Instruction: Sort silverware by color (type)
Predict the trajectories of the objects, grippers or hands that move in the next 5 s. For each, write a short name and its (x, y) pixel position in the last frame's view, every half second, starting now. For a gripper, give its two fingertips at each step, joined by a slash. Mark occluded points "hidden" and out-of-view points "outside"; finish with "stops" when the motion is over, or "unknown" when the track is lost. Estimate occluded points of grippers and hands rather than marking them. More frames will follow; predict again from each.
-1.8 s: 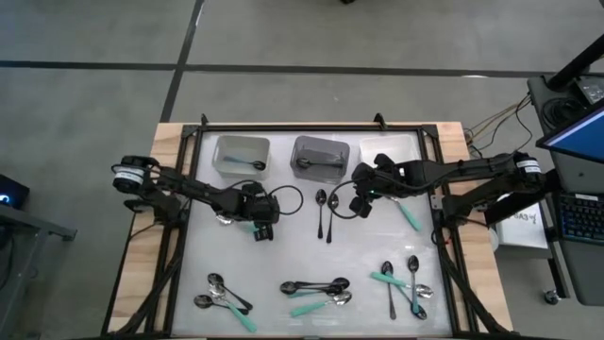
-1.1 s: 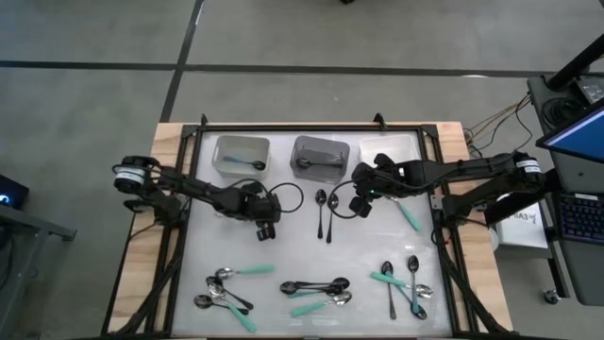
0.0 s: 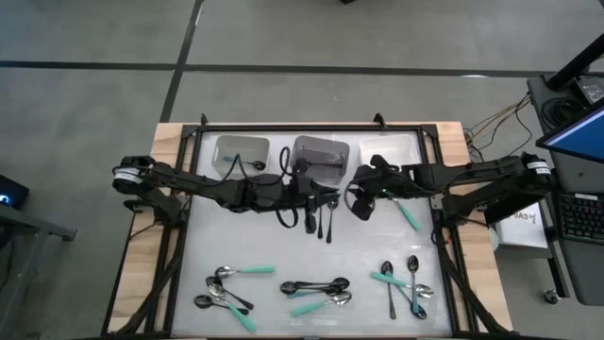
teal-handled silver spoon: hidden (325, 191) (328, 191) (330, 191) (343, 183) (363, 170) (383, 156) (384, 158) stops
robot's left gripper: (339, 192)/(339, 193) (341, 184)/(341, 185) (341, 181)/(341, 182) (341, 180)/(341, 181) (341, 180)/(341, 181) (339, 176)/(341, 184) (337, 171)/(341, 182) (337, 171)/(341, 182) (334, 168)/(339, 178) stops
robot's right gripper: (347, 189)/(350, 183) (344, 191)/(345, 184) (338, 188)/(338, 180) (327, 191)/(327, 183) (327, 186)/(327, 182) (329, 182)/(329, 180) (371, 143)/(373, 142) (383, 144)/(384, 143) (385, 149)/(391, 142) (394, 190)/(399, 185) (406, 211)/(411, 206)

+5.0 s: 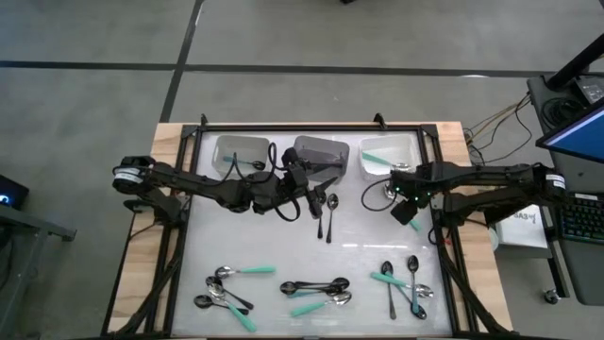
teal-handled silver spoon: (402, 207) (402, 207) (397, 204) (388, 187) (383, 163) stops
robot's left gripper: (332, 165)/(337, 176) (332, 166)/(337, 177) (332, 167)/(337, 178) (332, 168)/(337, 178) (331, 169)/(336, 180) (329, 174)/(334, 184) (325, 178)/(330, 188) (317, 192)/(323, 200) (313, 195)/(319, 202) (314, 201)/(319, 208) (314, 204)/(321, 210)
robot's right gripper: (406, 211)/(411, 206) (403, 218)/(408, 214) (404, 216)/(406, 215) (385, 200)/(386, 198) (392, 159)/(393, 156) (397, 153)/(400, 150) (387, 159)/(392, 153) (371, 178)/(375, 172) (373, 182)/(376, 176) (380, 185)/(383, 178) (383, 186)/(385, 179)

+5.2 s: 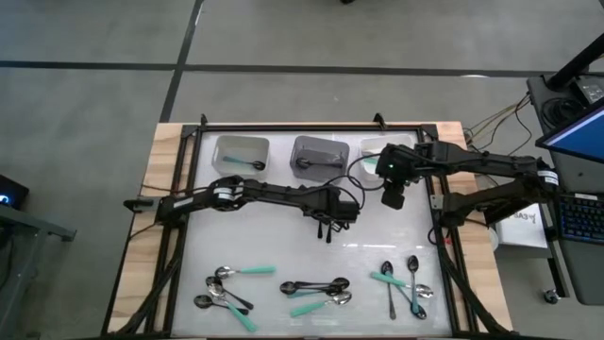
black spoon: (321, 212) (321, 212) (320, 212) (320, 203) (321, 179) hidden hidden hidden hidden (317, 163) (317, 163)
robot's left gripper: (315, 205)/(323, 210) (314, 210)/(321, 214) (317, 215)/(317, 215) (329, 198)/(329, 198) (331, 169)/(331, 169) (318, 152)/(318, 152) (312, 155)/(313, 156) (320, 156)/(320, 160) (308, 203)/(309, 208) (296, 251)/(296, 257) (278, 260)/(279, 265)

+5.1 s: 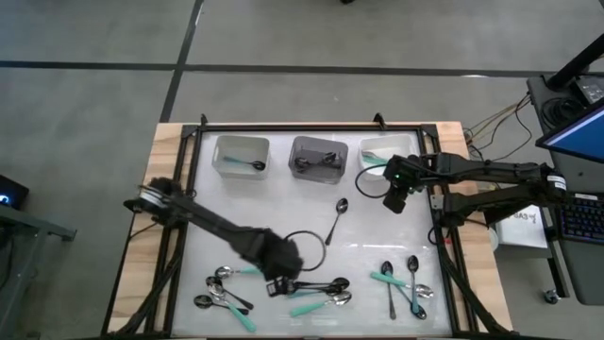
teal-handled silver spoon: (245, 271) (245, 271) (245, 271) (246, 271) (247, 271) (249, 270) (252, 258) (270, 239) (306, 222) (326, 220) (329, 220)
robot's left gripper: (274, 266)/(276, 271) (257, 270)/(258, 275) (259, 266)/(260, 271) (263, 262)/(264, 267) (263, 262)/(265, 267) (267, 260)/(269, 265) (266, 255)/(267, 258) (283, 228)/(284, 231) (321, 207)/(323, 210) (336, 220)/(336, 224) (335, 217)/(335, 221)
robot's right gripper: (389, 190)/(392, 185) (386, 189)/(390, 183) (386, 189)/(390, 183) (386, 189)/(390, 183) (386, 189)/(389, 183) (385, 188)/(389, 183) (385, 188)/(389, 183) (381, 187)/(385, 181) (354, 193)/(354, 186) (351, 204)/(347, 196) (355, 215)/(350, 208)

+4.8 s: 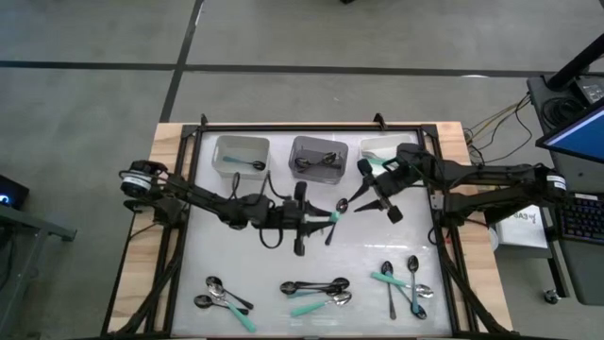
teal-handled silver spoon: (328, 220) (330, 220) (332, 221) (334, 220) (334, 219) (333, 217) (337, 183) (343, 171) (386, 159) stops
robot's left gripper: (335, 217)/(335, 222) (337, 213)/(336, 217) (337, 214)/(336, 218) (338, 212)/(337, 216) (338, 210)/(338, 214) (338, 199)/(339, 214) (334, 186)/(339, 199) (329, 176)/(336, 188) (328, 177)/(336, 189) (328, 178)/(336, 190) (317, 196)/(323, 207)
robot's right gripper: (354, 210)/(349, 202) (351, 218)/(345, 211) (339, 218)/(334, 211) (336, 224)/(330, 218) (334, 223)/(331, 221) (331, 218)/(331, 218) (339, 177)/(339, 176) (342, 173)/(342, 172) (376, 150)/(376, 149) (386, 152)/(388, 148) (376, 162)/(380, 156)

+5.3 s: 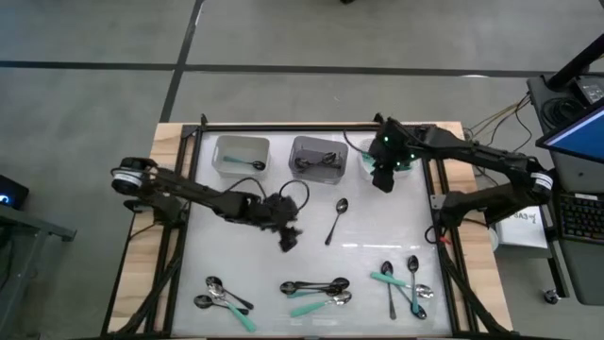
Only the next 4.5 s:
teal-handled silver spoon: (233, 309) (233, 309) (233, 309) (233, 309) hidden hidden (257, 309) (288, 249) (313, 204) (319, 184)
black spoon: (228, 293) (228, 293) (228, 293) hidden (232, 295) (240, 291) stops
robot's left gripper: (297, 222)/(301, 233) (260, 273)/(261, 286) (244, 297)/(240, 311) (241, 302)/(233, 315) (244, 306)/(239, 313) (249, 308)/(247, 311) (261, 300)/(260, 303) (295, 243)/(296, 246) (325, 197)/(326, 200) (327, 178)/(329, 180)
robot's right gripper: (371, 173)/(372, 167) (366, 181)/(366, 174) (364, 179)/(365, 173) (362, 178)/(364, 172) (362, 179)/(364, 172) (362, 179)/(364, 172) (362, 179)/(364, 172) (355, 179)/(357, 173) (340, 191)/(339, 184) (332, 182)/(332, 174)

